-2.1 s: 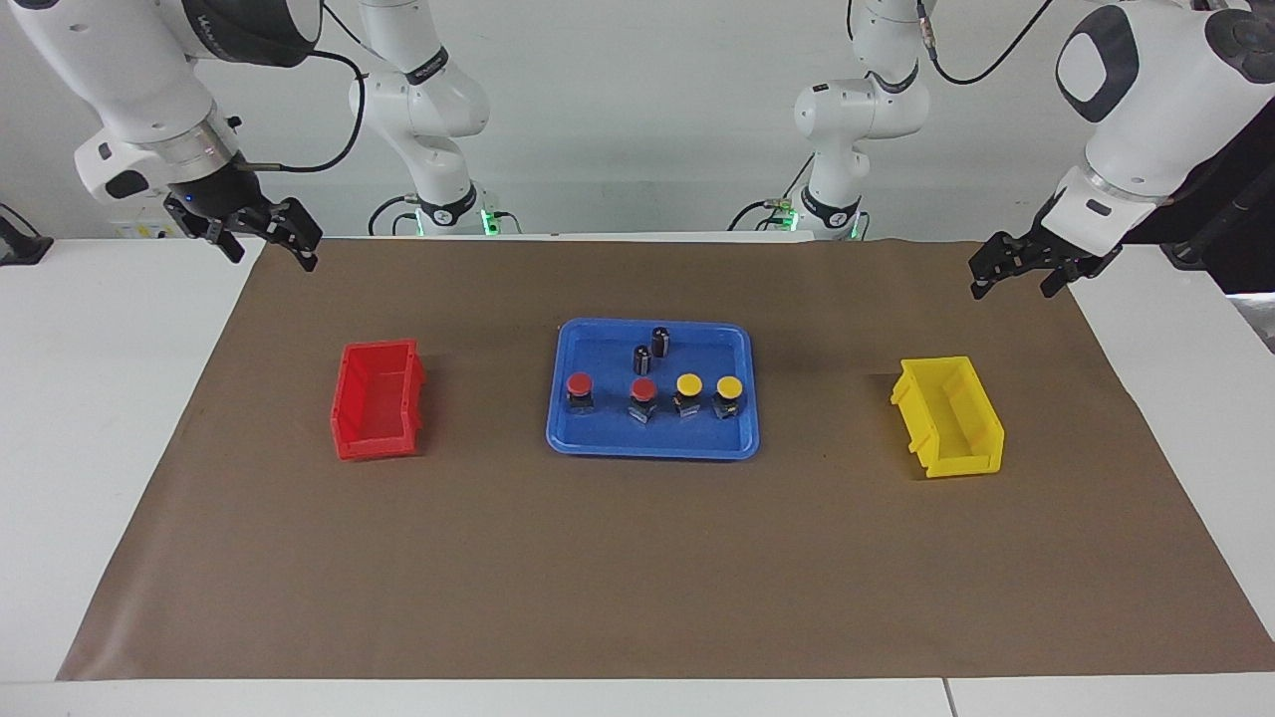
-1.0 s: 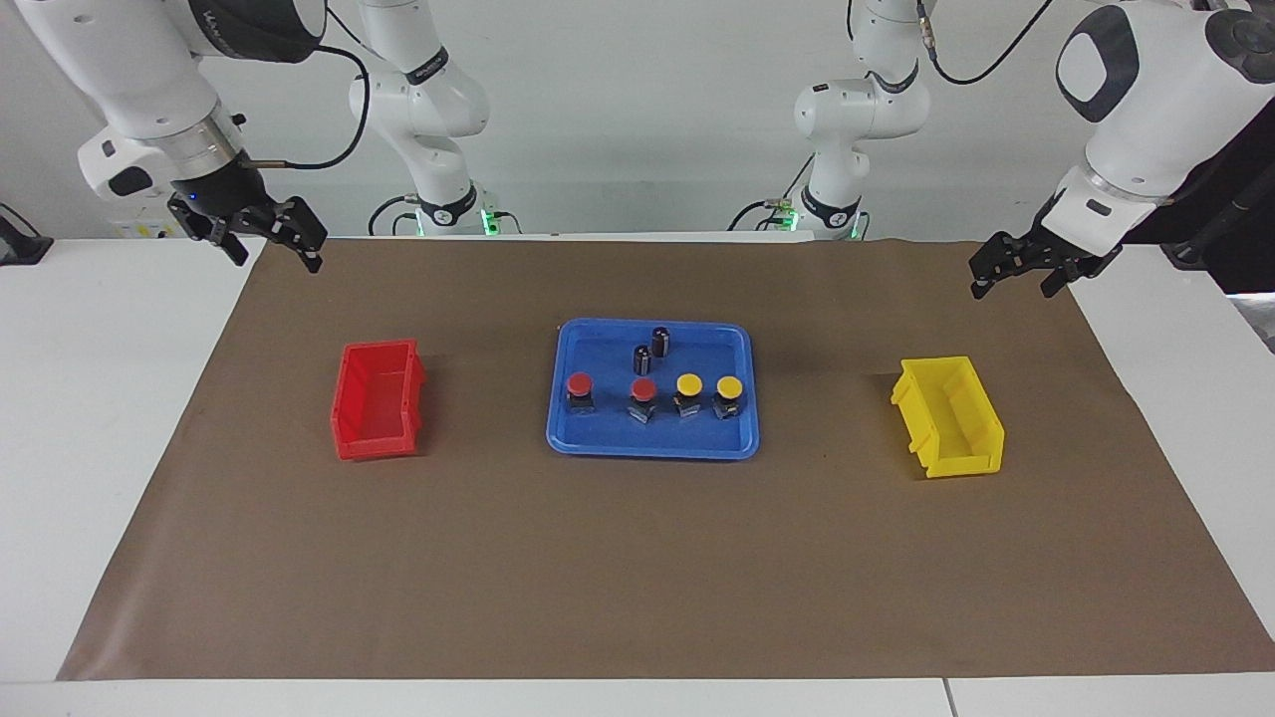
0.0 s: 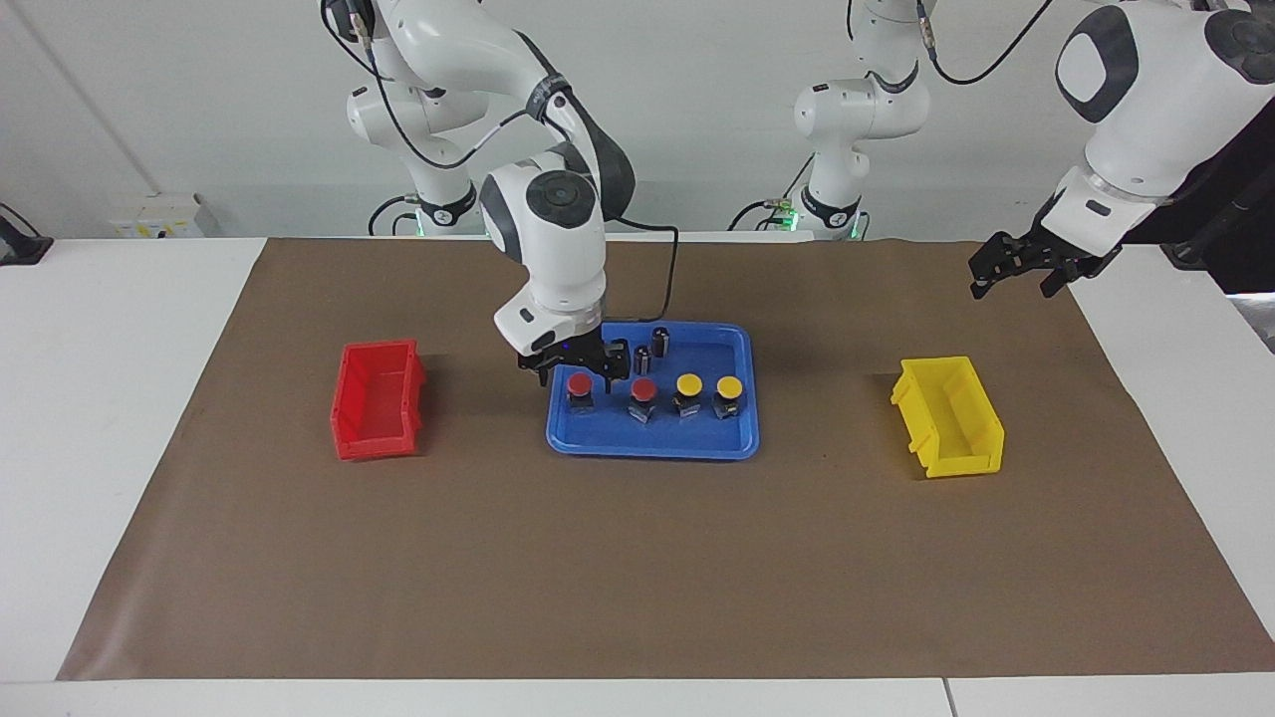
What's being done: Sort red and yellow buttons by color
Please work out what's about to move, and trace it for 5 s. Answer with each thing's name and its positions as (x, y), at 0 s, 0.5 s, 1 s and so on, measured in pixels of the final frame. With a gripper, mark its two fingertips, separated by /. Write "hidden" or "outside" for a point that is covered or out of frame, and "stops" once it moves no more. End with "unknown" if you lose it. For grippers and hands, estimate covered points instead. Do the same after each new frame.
red push button: (580, 392) (580, 392) (580, 392) (580, 392) (534, 380) (418, 356) (373, 363) (367, 362) (371, 367) (384, 368) (385, 368)
yellow push button: (727, 396) (727, 396) (727, 396) (727, 396) (727, 396) (727, 396) (727, 396) (729, 394) (830, 370) (939, 365) (955, 383)
robot's left gripper: (980, 293)/(1045, 292) (980, 293)/(1045, 292) (980, 293)/(1045, 292) (952, 293)/(1019, 294) (844, 329)/(906, 321) (735, 373)/(781, 364) (708, 390)/(753, 383) (712, 392)/(735, 388) (804, 352)/(829, 347) (968, 359)/(993, 356) (938, 380)/(961, 378)
robot's right gripper: (546, 384)/(605, 391) (547, 391)/(600, 397) (553, 393)/(596, 397) (564, 395)/(588, 397) (530, 385)/(555, 386) (391, 354)/(419, 353) (354, 372)/(381, 370) (347, 361)/(373, 359) (356, 371)/(381, 369) (366, 374)/(390, 372) (367, 374)/(392, 372)

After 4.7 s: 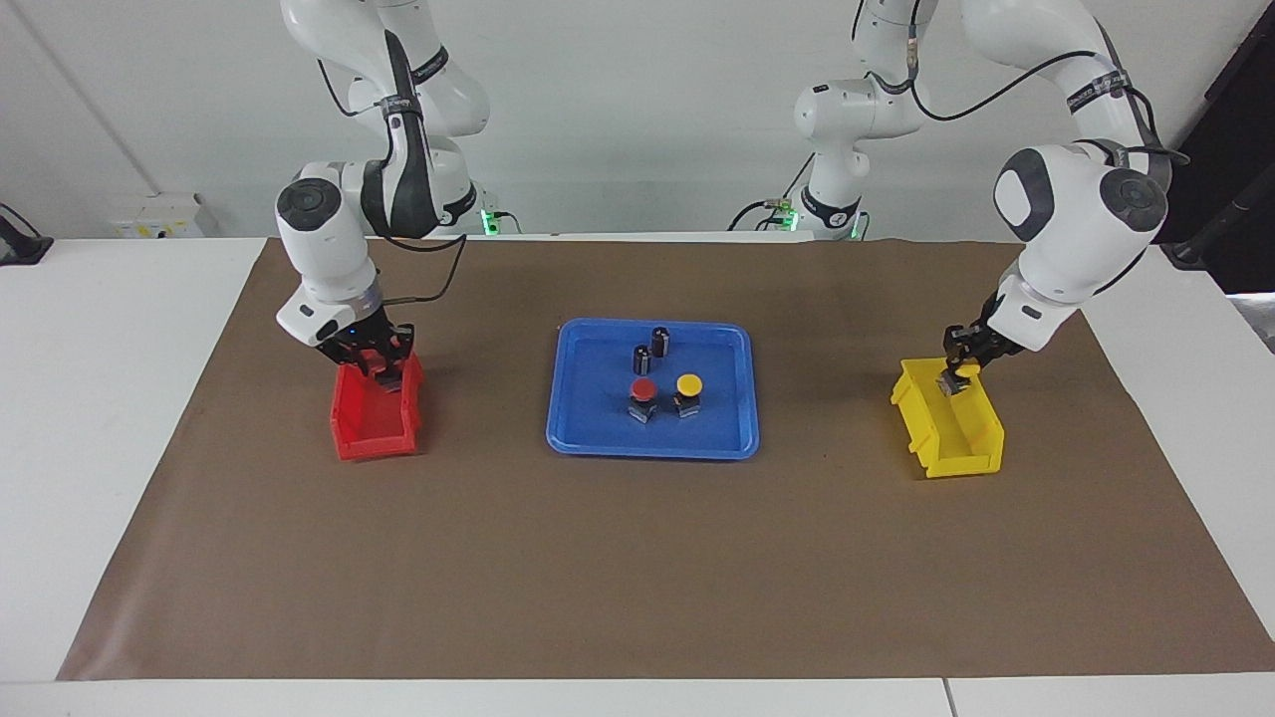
red push button: (641, 400) (641, 400) (641, 400) (641, 400) (641, 400) (641, 400) (641, 400) (641, 402) (520, 386) (393, 393) (369, 394)
yellow push button: (960, 376) (951, 390) (944, 400) stops
robot's left gripper: (952, 368)/(976, 366) (934, 388)/(957, 386) (932, 391)/(970, 387) (945, 348)/(999, 342) (847, 343)/(906, 336) (859, 342)/(917, 334) (869, 337)/(928, 328) (866, 342)/(924, 331) (743, 381)/(797, 369) (656, 391)/(705, 380) (677, 394)/(695, 388)
robot's right gripper: (367, 374)/(391, 372) (361, 374)/(391, 371) (335, 365)/(378, 363) (452, 365)/(497, 365) (604, 382)/(643, 385) (626, 392)/(665, 395) (622, 394)/(660, 396) (629, 393)/(653, 394) (519, 377)/(547, 380) (362, 379)/(391, 379) (355, 388)/(382, 386)

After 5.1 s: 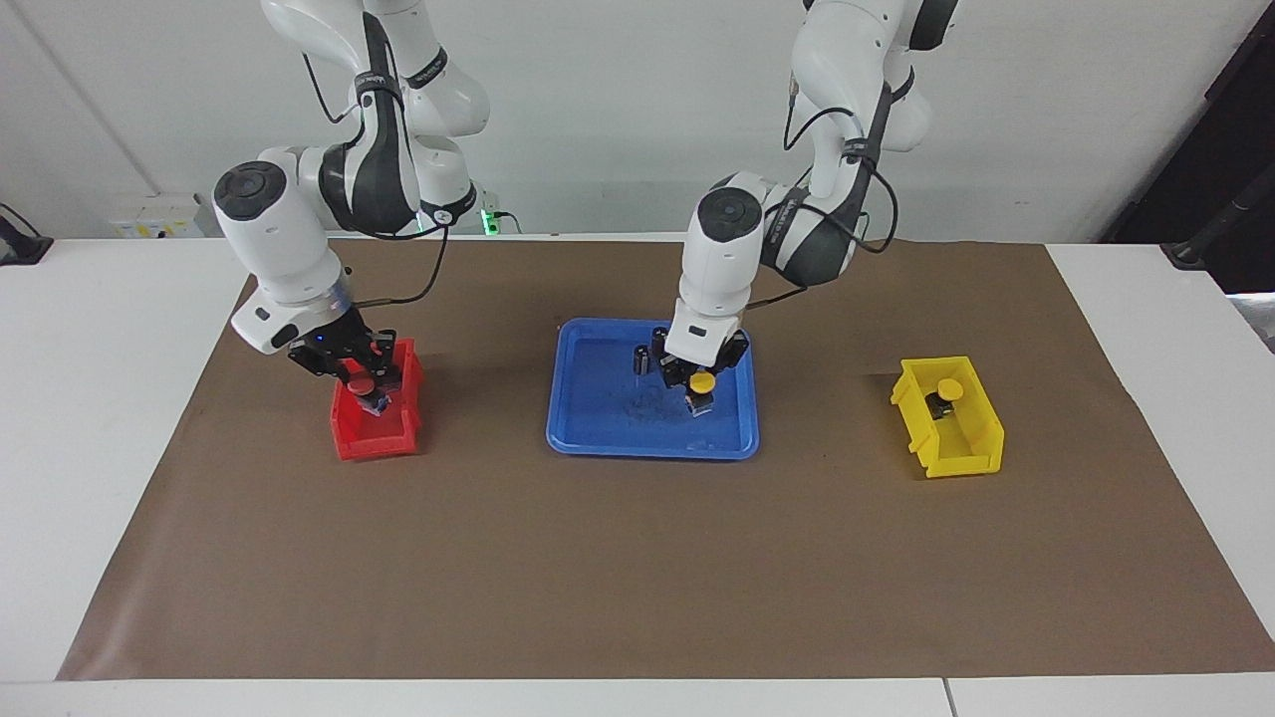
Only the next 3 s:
yellow push button: (699, 392) (882, 392) (989, 402) (970, 422) (970, 432) stops
robot's left gripper: (686, 390)/(704, 384) (866, 369)/(887, 364) (973, 398)/(994, 397) (959, 413)/(980, 412) (959, 428)/(979, 427) (946, 429)/(988, 427) (961, 395)/(1018, 392)
robot's right gripper: (350, 385)/(377, 383) (356, 389)/(382, 386) (365, 399)/(390, 397) (355, 402)/(396, 399) (300, 361)/(367, 356) (227, 283)/(301, 282) (197, 262)/(271, 265)

